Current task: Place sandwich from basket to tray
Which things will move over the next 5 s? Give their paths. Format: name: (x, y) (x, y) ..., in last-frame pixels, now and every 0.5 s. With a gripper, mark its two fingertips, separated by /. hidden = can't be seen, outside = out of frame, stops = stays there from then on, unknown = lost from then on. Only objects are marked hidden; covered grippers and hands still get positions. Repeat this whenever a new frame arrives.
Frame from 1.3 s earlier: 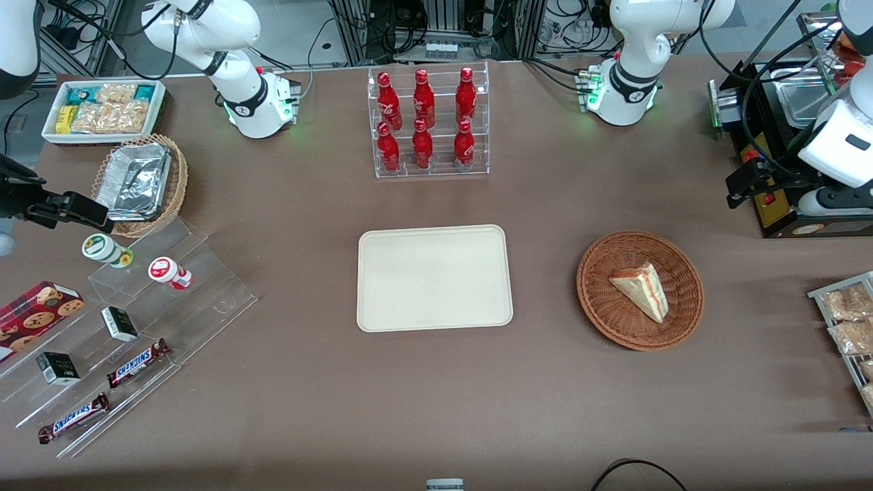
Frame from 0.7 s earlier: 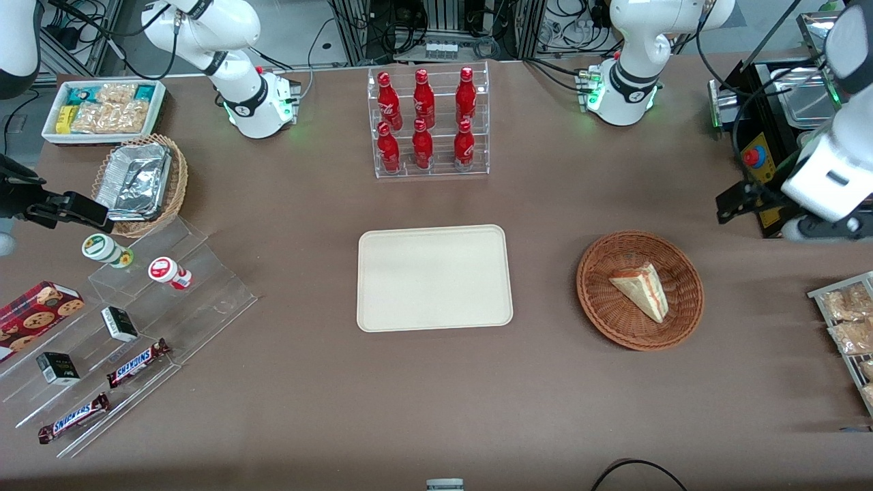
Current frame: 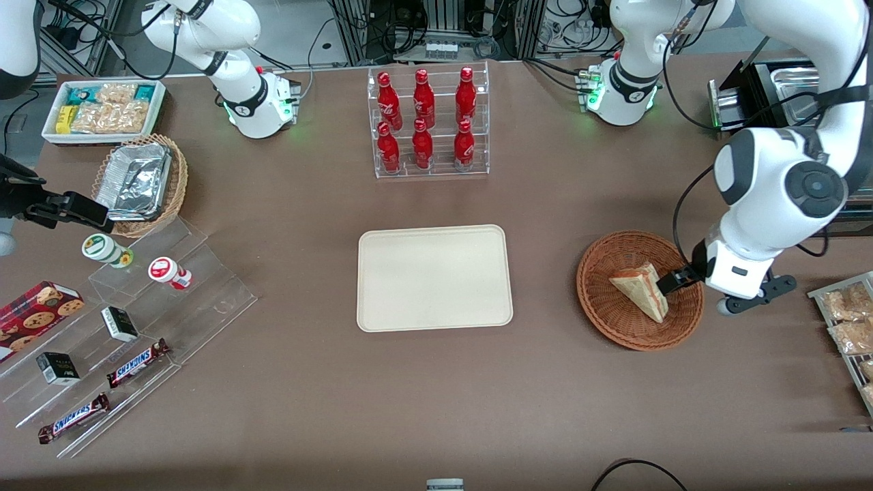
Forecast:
triangular sandwich: (642, 291) (642, 291) (642, 291) (628, 290) (605, 290) (583, 289) (525, 286) (461, 282) (436, 277) stops
gripper: (664, 291)/(702, 275) (646, 286)/(676, 266) (636, 290)/(663, 269) (635, 286)/(649, 275) (643, 283)/(651, 277) (591, 276)/(597, 274) (497, 265)/(504, 265) (443, 262)/(449, 262) (434, 259)/(440, 259) (429, 258)/(444, 258) (414, 266)/(452, 264)

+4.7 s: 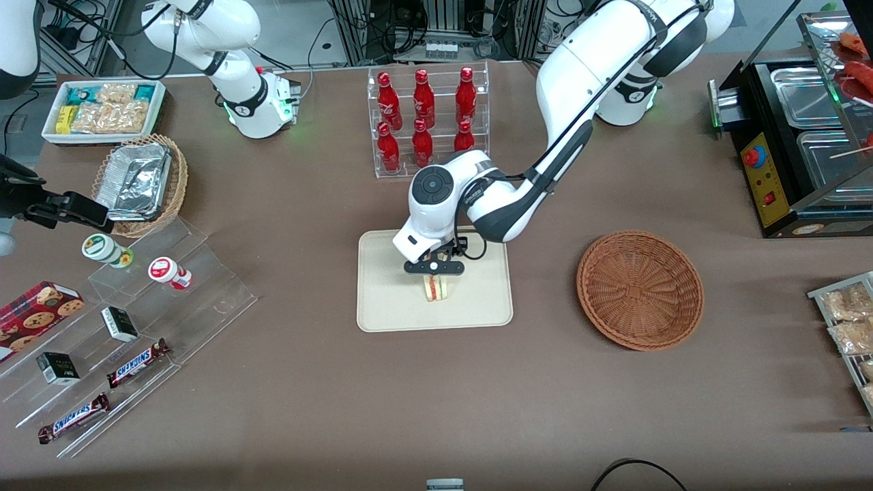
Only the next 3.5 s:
gripper: (424, 258)/(448, 258) (425, 272)/(466, 266) (499, 286)/(542, 270) (599, 270)/(648, 257) (646, 233)/(700, 225) (704, 215)/(761, 214) (717, 203)/(775, 203) (731, 198)/(790, 198)

